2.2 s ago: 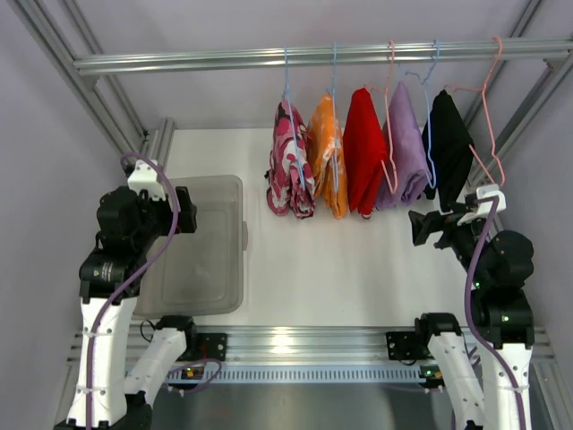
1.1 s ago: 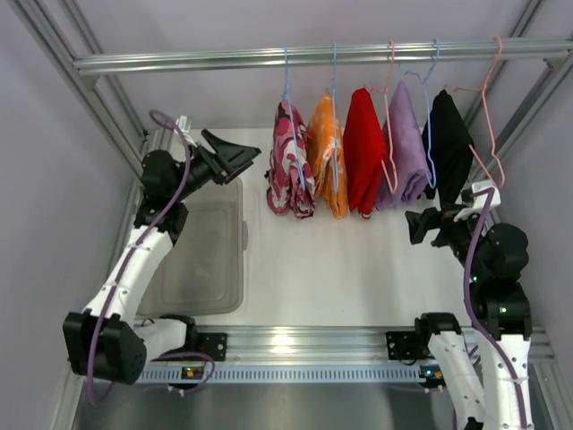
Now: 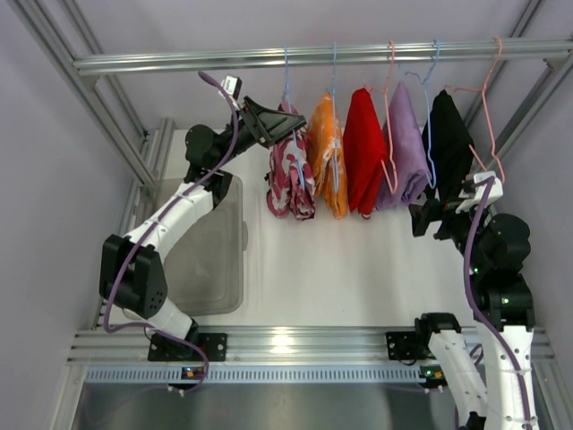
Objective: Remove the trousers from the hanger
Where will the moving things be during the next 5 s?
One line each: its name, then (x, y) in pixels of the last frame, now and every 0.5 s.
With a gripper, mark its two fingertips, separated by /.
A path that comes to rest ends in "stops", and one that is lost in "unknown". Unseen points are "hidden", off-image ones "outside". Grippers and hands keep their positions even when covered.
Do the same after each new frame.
pink camouflage trousers: (290, 166) (290, 163) (293, 148) (290, 149) (289, 156) (297, 162) (295, 168) (288, 165) (282, 160) (281, 169) (293, 177)
light blue wire hanger: (293, 124) (296, 120) (301, 111) (290, 126) (284, 153) (286, 165) (286, 166) (282, 165) (275, 165) (281, 168) (295, 151)
robot's left gripper: (305, 120)/(304, 117) (308, 129)/(308, 129) (316, 118)/(316, 118) (309, 137)/(309, 137) (294, 180)/(294, 180) (299, 189)/(299, 189) (299, 187)/(299, 187) (292, 189)/(292, 189) (289, 193)/(289, 193) (254, 165)/(269, 190) (221, 191)/(246, 219)
robot's right gripper: (411, 204)/(449, 197) (411, 203)/(449, 197) (412, 200)/(450, 193) (404, 187)/(439, 179) (382, 152)/(395, 153) (316, 152)/(323, 147) (282, 160)/(289, 157) (263, 148)/(268, 148) (256, 150)/(257, 150) (255, 159)/(255, 159) (270, 144)/(270, 144)

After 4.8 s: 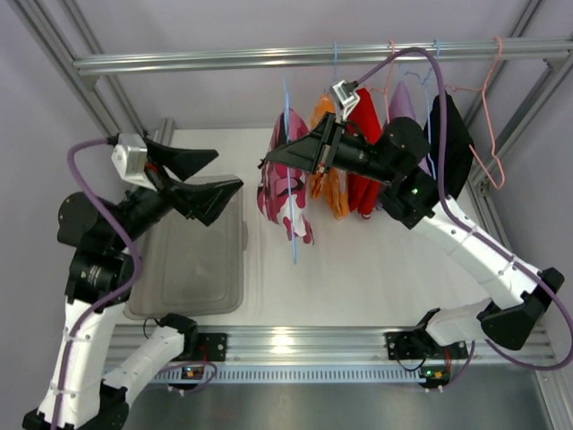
pink camouflage trousers: (286, 176) (304, 180) (293, 181) (290, 182) (284, 183) (294, 184) (291, 185) (285, 185) (291, 186) stops
light blue wire hanger: (289, 168) (305, 126) (291, 120) (282, 123) stops
robot's left gripper: (219, 152)/(242, 178) (231, 212)/(253, 240) (268, 211)/(285, 245) (257, 193)/(283, 221) (254, 197)/(279, 226) (252, 201)/(277, 231) (260, 197)/(284, 225) (249, 196)/(276, 224) (252, 201)/(278, 231) (257, 202)/(281, 231) (254, 196)/(279, 219)
robot's right gripper: (267, 155)/(267, 155) (280, 120)/(279, 120) (258, 119)/(258, 119) (257, 118)/(257, 118) (257, 120)/(257, 120) stops

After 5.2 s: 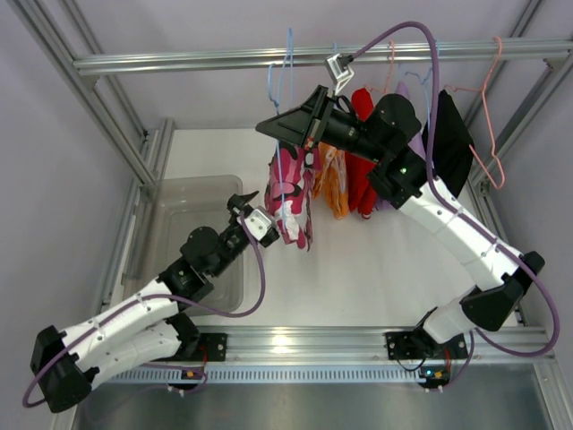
pink camouflage trousers: (292, 185) (288, 187) (279, 185) (264, 177) (252, 169) (217, 143) (166, 124) (178, 143) (186, 143) (153, 218) (181, 246)
light blue wire hanger: (281, 127) (284, 131) (286, 138) (285, 152) (279, 168) (278, 178) (279, 180) (278, 175) (278, 173) (278, 171) (283, 167)
robot's left gripper: (259, 192)/(282, 214) (268, 185)/(281, 196) (262, 174)/(265, 176) (240, 142)/(243, 144) (220, 112)/(223, 114) (153, 61)/(158, 63) outside outside outside (21, 92)/(25, 94) (163, 156)/(163, 159)
robot's right gripper: (257, 126)/(257, 126) (259, 129)/(259, 130) (266, 142)/(266, 142) (267, 164)/(267, 163) (263, 186)/(263, 186) (264, 203)/(264, 203) (264, 202)/(264, 201) (262, 200)/(263, 200) stops

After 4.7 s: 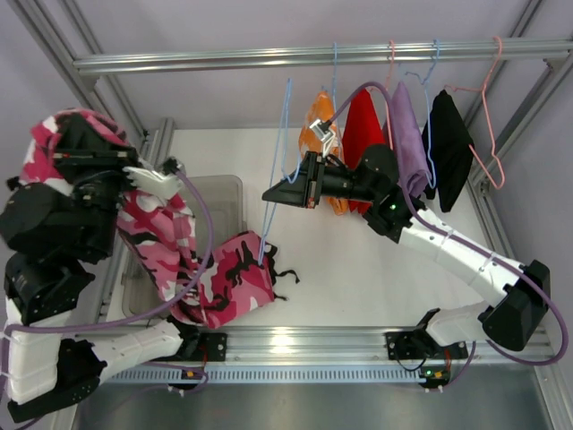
pink camouflage trousers: (165, 233) (192, 255) (211, 272) (209, 273) (209, 273) (209, 273) (210, 273) (212, 271) (210, 265) stops
light blue wire hanger: (278, 170) (286, 165) (294, 159) (312, 153) (333, 149) (342, 148) stops
robot's left gripper: (81, 114)/(83, 117) (176, 180)/(176, 183) (152, 214)/(157, 228) (178, 193)/(196, 224) (223, 252)/(230, 283) (233, 273)/(241, 301) (232, 275)/(239, 303) (239, 292)/(239, 292) (214, 221)/(214, 221) (181, 246)/(182, 246) (186, 211)/(201, 239)
robot's right gripper: (263, 196)/(263, 196) (267, 195)/(267, 195) (275, 194)/(275, 193) (286, 191)/(286, 190) (315, 182)/(315, 181) stops

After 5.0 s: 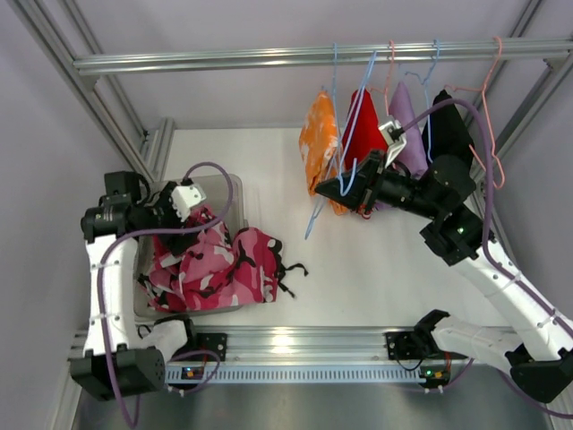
light blue wire hanger: (344, 150) (368, 143) (377, 140) (377, 139) (377, 140) (376, 127) (365, 126) (362, 128) stops
robot's left gripper: (185, 216)/(200, 242) (235, 246)/(235, 280) (271, 251)/(262, 282) (276, 258)/(268, 286) (264, 276)/(264, 276) (265, 212)/(265, 213) (188, 266)/(189, 267) (193, 241)/(208, 263) (265, 260)/(262, 294) (266, 258)/(266, 289) (267, 271)/(267, 271)
robot's right gripper: (316, 186)/(317, 185) (333, 179)/(333, 178) (348, 172)/(348, 172) (347, 173)/(348, 173) (347, 174)/(348, 173) (348, 167)/(348, 167) (341, 169)/(341, 169) (341, 172)/(341, 172) stops

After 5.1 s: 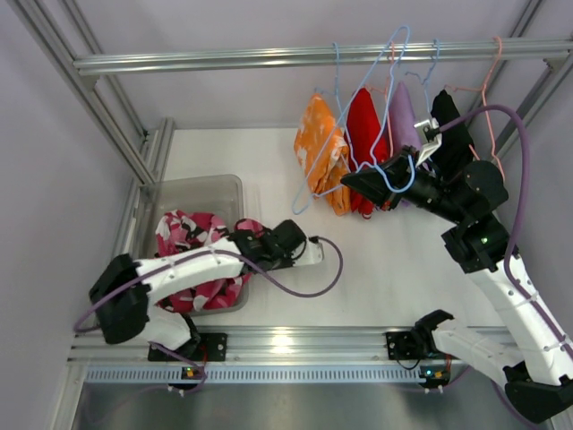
light blue wire hanger: (361, 130) (367, 143) (371, 142) (375, 136) (347, 150) (317, 156) (302, 151) (233, 162) (209, 135) (180, 121) (162, 114)
robot's left gripper: (269, 254)/(269, 254) (194, 211)/(194, 211) (183, 264)/(194, 272) (186, 204)/(217, 224) (253, 179)/(258, 201) (286, 196)/(283, 225) (290, 215)/(290, 215) (238, 186)/(238, 186) (222, 152)/(222, 152) (196, 123)/(196, 123) (174, 131)/(174, 131)
robot's right gripper: (342, 177)/(343, 177) (339, 178)/(339, 178) (337, 175)/(337, 175) (340, 174)/(341, 173) (314, 189)/(314, 188) (288, 198)/(288, 197) (281, 193)/(282, 189) (304, 201)/(311, 165) (304, 199)/(316, 162) (310, 198)/(324, 161) (315, 199)/(329, 161)

